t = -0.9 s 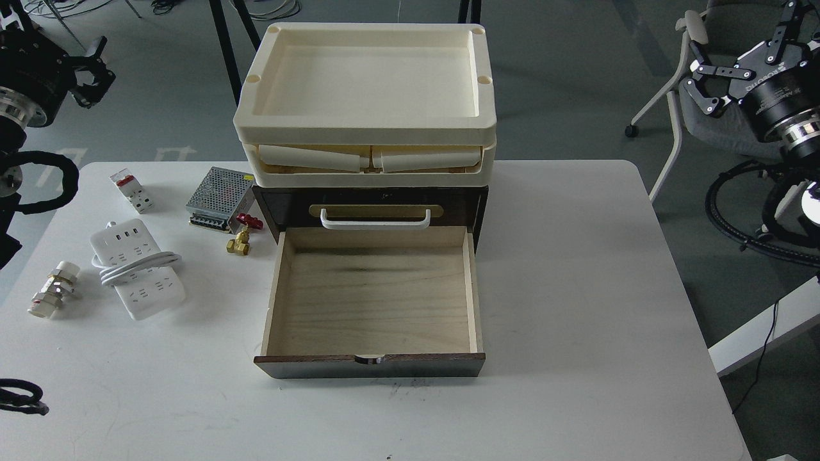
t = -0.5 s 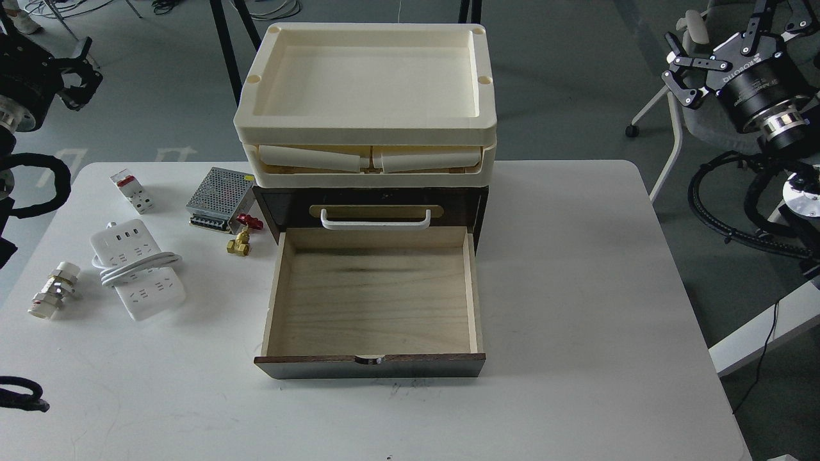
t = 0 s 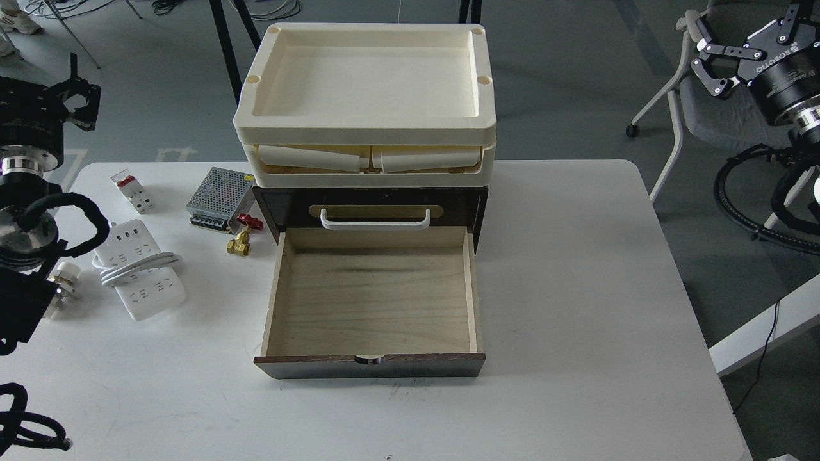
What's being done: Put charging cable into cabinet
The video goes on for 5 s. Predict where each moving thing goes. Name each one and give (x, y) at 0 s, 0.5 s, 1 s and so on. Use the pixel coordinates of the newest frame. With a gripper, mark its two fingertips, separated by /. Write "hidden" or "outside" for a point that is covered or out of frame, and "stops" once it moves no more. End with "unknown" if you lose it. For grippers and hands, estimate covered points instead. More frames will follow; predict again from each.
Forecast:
white power strip with cable: (137, 269) (137, 269) (137, 269) (137, 269) (137, 269) (138, 269) (139, 269) (137, 268) (134, 266) (111, 250) (219, 260)
robot's left gripper: outside/(81, 56) outside (192, 100)/(148, 81) (163, 268)/(122, 238) (152, 278)/(110, 255) (161, 270)/(124, 250) (149, 274)/(123, 260) (147, 266)/(133, 258) (138, 254)/(138, 254) (89, 218)/(89, 218) (194, 238)/(194, 238)
robot's right gripper: outside/(716, 8) outside/(723, 23) outside/(752, 31) outside/(751, 40) outside/(750, 49) outside/(752, 58) outside/(749, 65) outside/(751, 70) outside/(753, 73) outside/(756, 76) outside/(758, 78)

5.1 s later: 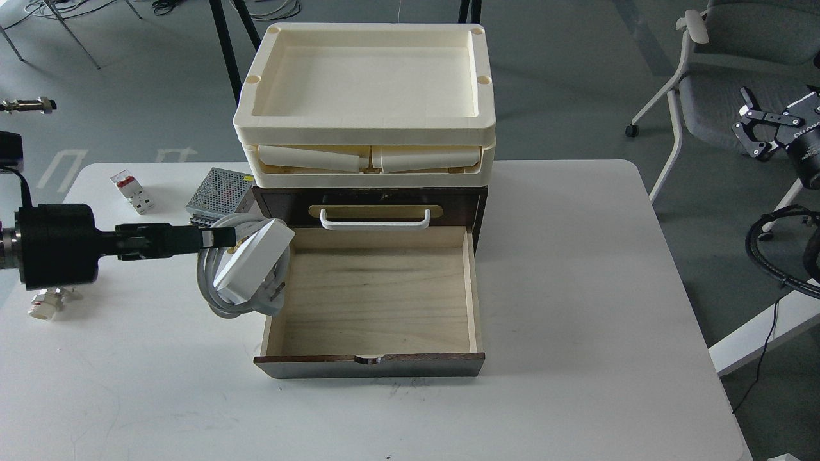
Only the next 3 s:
white power strip with cable: (247, 264) (332, 257) (351, 274) (370, 290) (380, 302) (384, 311) (386, 314)
robot's left gripper: (228, 238)/(228, 238) (313, 234)/(313, 234) (316, 247)/(316, 247) (359, 270)/(359, 270) (378, 270)/(363, 291) (319, 233)/(312, 267) (97, 132)/(114, 179)
robot's right gripper: outside/(759, 80) outside/(760, 82) outside/(765, 87) outside/(765, 92) outside/(764, 95) outside/(781, 80) outside/(734, 52)

